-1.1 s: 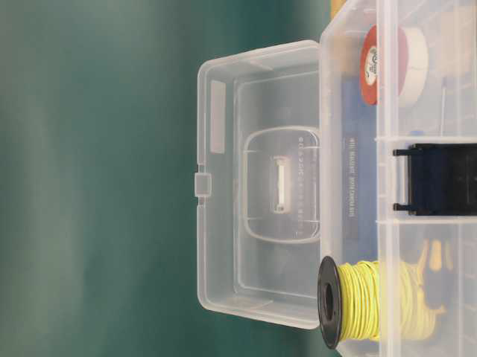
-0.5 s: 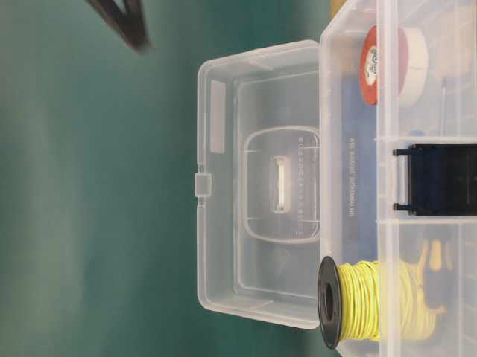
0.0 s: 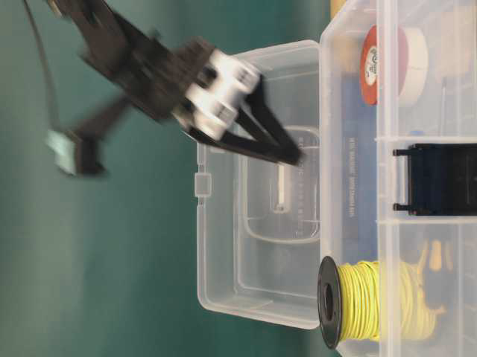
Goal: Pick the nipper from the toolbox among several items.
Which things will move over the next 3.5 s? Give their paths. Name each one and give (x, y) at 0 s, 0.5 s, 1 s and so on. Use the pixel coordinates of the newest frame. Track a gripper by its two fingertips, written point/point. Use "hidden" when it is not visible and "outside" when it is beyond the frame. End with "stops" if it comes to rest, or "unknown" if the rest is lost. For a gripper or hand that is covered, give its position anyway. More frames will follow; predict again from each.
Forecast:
blue-handled nipper: (425, 192) (425, 192) (425, 192) (312, 180) (320, 164) (449, 167) hidden hidden
black and white robot gripper: (303, 157)/(297, 163) (414, 177)/(403, 180) (428, 185)/(419, 188) (310, 168)/(304, 173) (317, 152)/(304, 164) (462, 161)/(445, 169) (476, 167)/(476, 176) (476, 152)/(476, 167)

